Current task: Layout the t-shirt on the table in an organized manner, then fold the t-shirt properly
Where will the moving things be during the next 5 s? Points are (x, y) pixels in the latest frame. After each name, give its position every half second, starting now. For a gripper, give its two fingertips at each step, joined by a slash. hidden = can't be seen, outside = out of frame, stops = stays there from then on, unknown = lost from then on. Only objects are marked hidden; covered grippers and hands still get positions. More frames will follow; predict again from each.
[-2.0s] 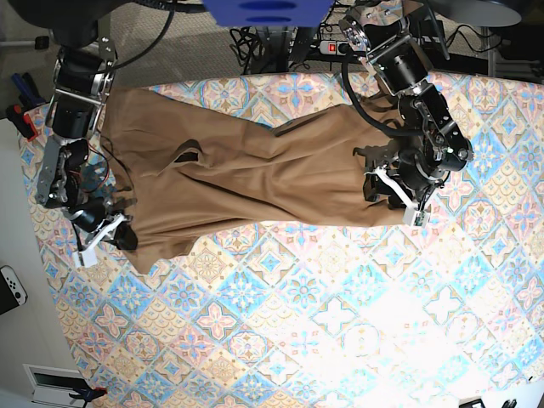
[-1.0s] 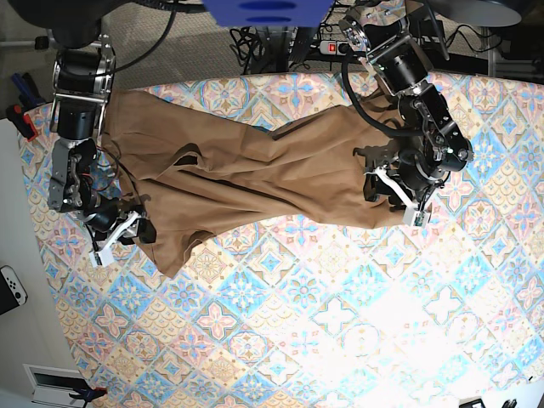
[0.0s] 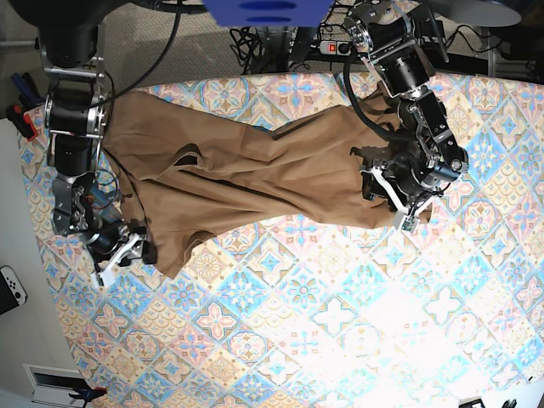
brown t-shirt: (246, 172) (247, 172) (249, 172) (250, 172) (251, 172) (251, 172) (254, 172) (251, 175) (251, 171) (243, 167) (236, 162)
robot's left gripper: (395, 198)/(375, 193) (396, 198)/(375, 194) (413, 225)/(388, 220) (448, 235)/(425, 231) (436, 223)/(416, 220) (416, 224)/(415, 224) (416, 235)/(416, 235) (428, 215)/(427, 214) (437, 217)/(436, 216) (416, 192)/(415, 192) (415, 184)/(414, 184)
robot's right gripper: (152, 246)/(130, 247) (170, 241)/(148, 246) (168, 242)/(153, 246) (171, 240)/(151, 245) (171, 239)/(151, 245) (159, 242)/(158, 243) (157, 243)/(156, 244) (128, 247)/(127, 247) (109, 257)/(108, 257) (89, 224)/(89, 224) (75, 210)/(74, 210)

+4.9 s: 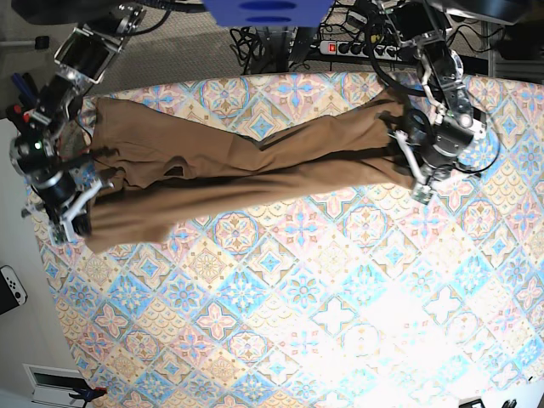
brown t-shirt: (236, 164) (238, 154) (243, 153) (245, 152) (253, 151) (254, 150) (254, 151) (254, 151) (266, 148) (277, 151) (249, 153)
robot's left gripper: (417, 184)/(417, 184) (410, 169)/(409, 169) (403, 157)/(402, 157) (419, 165)/(395, 153) (429, 160)/(402, 152) (420, 128)/(399, 128) (396, 150)/(380, 155) (382, 157)/(381, 157) (414, 175)/(413, 175) (434, 196)/(433, 196) (356, 200)/(354, 199)
robot's right gripper: (80, 219)/(79, 219) (87, 171)/(86, 171) (103, 145)/(103, 146) (108, 143)/(102, 144) (130, 144)/(110, 148) stops

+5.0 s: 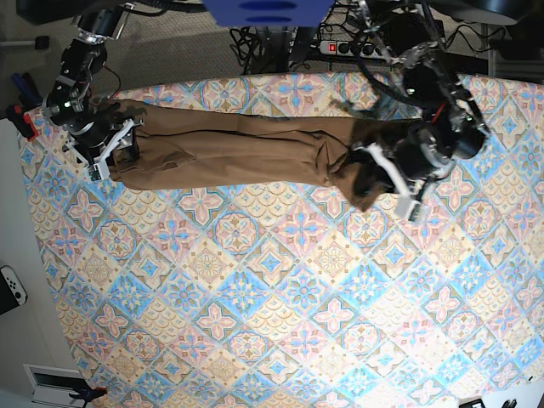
brown t-shirt: (251, 153) (228, 151) (218, 152) (216, 152) (216, 153) (214, 154) (210, 157) (207, 158) stops
robot's left gripper: (363, 200)/(361, 199) (268, 206)/(266, 205) (218, 208)/(216, 208) (214, 216)/(194, 200) (279, 223)/(255, 203) (272, 148)/(270, 146) (268, 162)/(267, 162) (262, 167)/(260, 166) stops
robot's right gripper: (133, 141)/(113, 146) (134, 141)/(113, 146) (134, 141)/(113, 146) (134, 141)/(113, 146) (134, 141)/(113, 145) (128, 141)/(107, 145) (108, 158)/(86, 162) (80, 144)/(40, 139) (85, 125)/(54, 115) (100, 134)/(68, 125) (120, 166)/(98, 157)

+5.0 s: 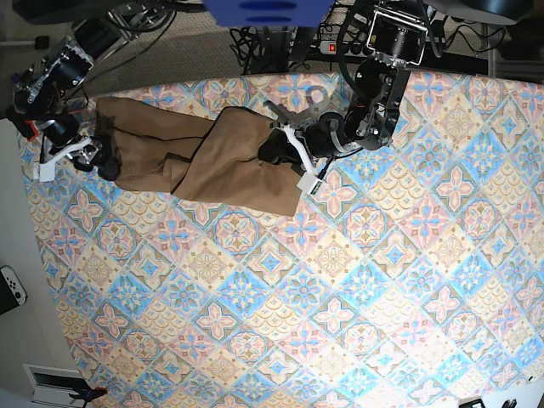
brown t-shirt: (205, 158) (205, 158) (205, 158) (203, 163) (201, 171) (205, 175) (221, 172) (237, 170) (249, 165) (255, 158) (263, 158)
robot's left gripper: (263, 167)/(260, 166) (263, 167)/(260, 166) (263, 167)/(260, 166) (263, 167)/(260, 166) (241, 154)/(238, 152) (238, 164)/(235, 162) (248, 169)/(246, 167) (248, 166)/(246, 164) (270, 146)/(268, 143) (330, 185)/(328, 183) (361, 196)/(359, 195)
robot's right gripper: (120, 166)/(98, 157) (113, 139)/(91, 129) (130, 138)/(106, 132) (151, 139)/(131, 137) (138, 159)/(136, 159) (163, 211)/(161, 210) (226, 210)/(223, 210) (259, 172)/(256, 172) (253, 161)/(249, 161) (282, 135)/(259, 140) (303, 159)/(280, 168)

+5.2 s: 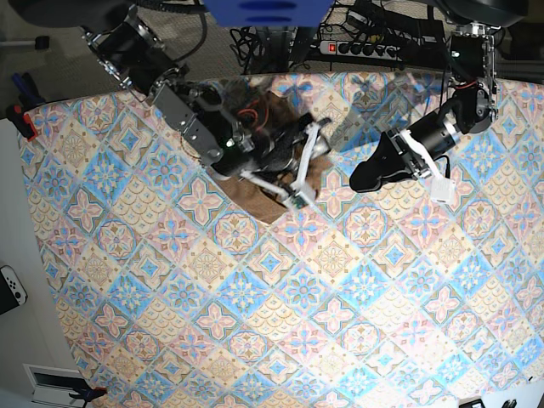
robot's left gripper: (361, 196)/(360, 195) (361, 196)/(359, 195) (350, 193)/(350, 193) (278, 181)/(278, 180) (300, 147)/(299, 147) (284, 158)/(284, 158) (307, 173)/(306, 173) (319, 190)/(318, 190) (338, 131)/(337, 131) (343, 86)/(343, 86) (352, 50)/(352, 50)
robot's right gripper: (312, 140)/(286, 153) (330, 126)/(300, 145) (297, 174)/(296, 174) (239, 185)/(239, 185) (234, 168)/(234, 169) (224, 190)/(223, 190) (224, 173)/(223, 173) (207, 192)/(206, 192) (139, 132)/(138, 132) (117, 89)/(117, 88) (115, 73)/(115, 73)

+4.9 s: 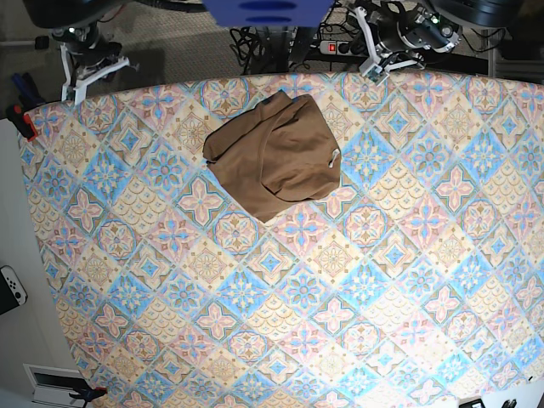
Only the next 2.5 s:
robot's left gripper: (350, 53)/(349, 53) (343, 24)/(343, 23) (342, 25)/(342, 25) (346, 25)/(346, 24) (355, 45)/(354, 45) (363, 56)/(362, 56)
robot's right gripper: (113, 68)/(113, 68) (122, 46)/(121, 46) (136, 45)/(135, 45) outside (128, 28)/(127, 28) (141, 30)/(141, 30)

